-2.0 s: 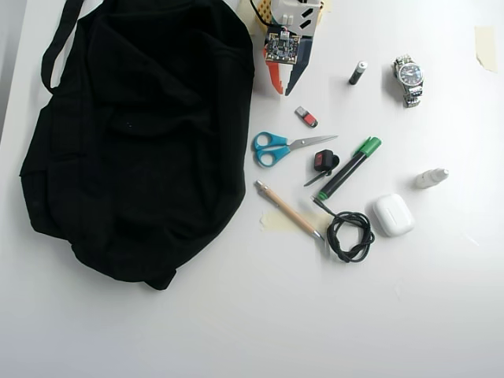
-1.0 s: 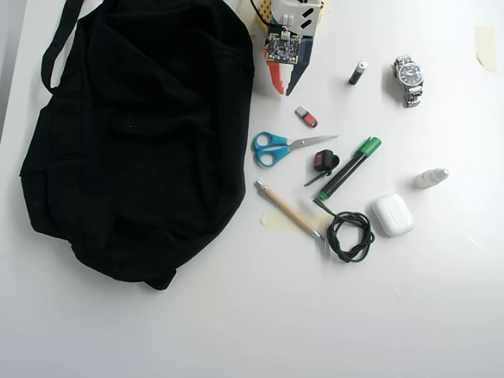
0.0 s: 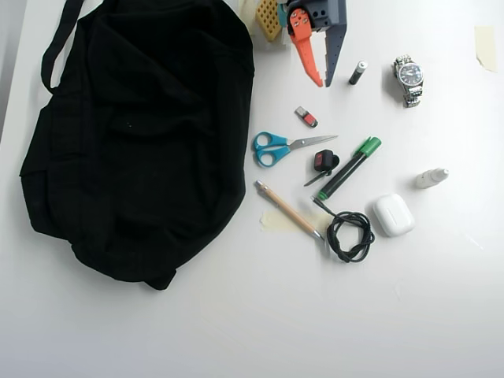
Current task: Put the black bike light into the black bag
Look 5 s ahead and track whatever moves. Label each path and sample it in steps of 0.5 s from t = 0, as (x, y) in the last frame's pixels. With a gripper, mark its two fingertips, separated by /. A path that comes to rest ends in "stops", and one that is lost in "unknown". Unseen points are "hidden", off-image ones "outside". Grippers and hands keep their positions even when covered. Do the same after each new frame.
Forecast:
orange and blue gripper: (321, 86)/(328, 87) (343, 98)/(350, 98) (302, 138)/(338, 126) (288, 150)/(339, 136) (297, 161)/(343, 145) (294, 157)/(337, 145) (293, 159)/(333, 147) (296, 169)/(336, 157) (297, 172)/(337, 159) (298, 176)/(339, 163) (299, 179)/(339, 165)

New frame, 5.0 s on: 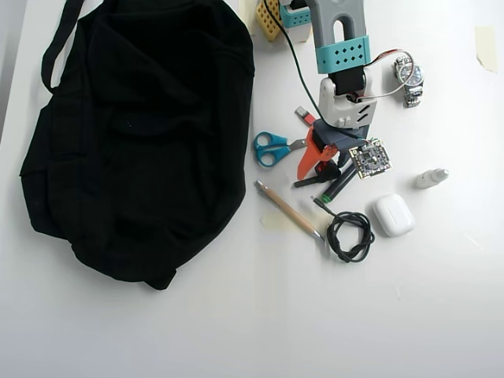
black bike light: (324, 172) (324, 172) (328, 166) (333, 161) (338, 156) (280, 134) (196, 122) (155, 122) (146, 124) stops
orange and blue gripper: (299, 179)/(339, 165) (306, 178)/(339, 166) (313, 173)/(343, 165) (319, 168)/(347, 163) (325, 163)/(350, 161) (264, 136)/(294, 141) (182, 117)/(210, 134) (142, 110)/(175, 138) (166, 103)/(204, 134) (259, 102)/(274, 112) (291, 109)/(297, 111)

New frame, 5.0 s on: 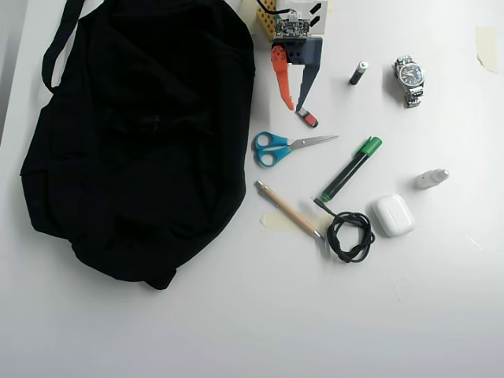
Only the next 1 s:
orange and blue gripper: (291, 109)/(297, 111) (290, 96)/(295, 98) (289, 96)/(295, 98)

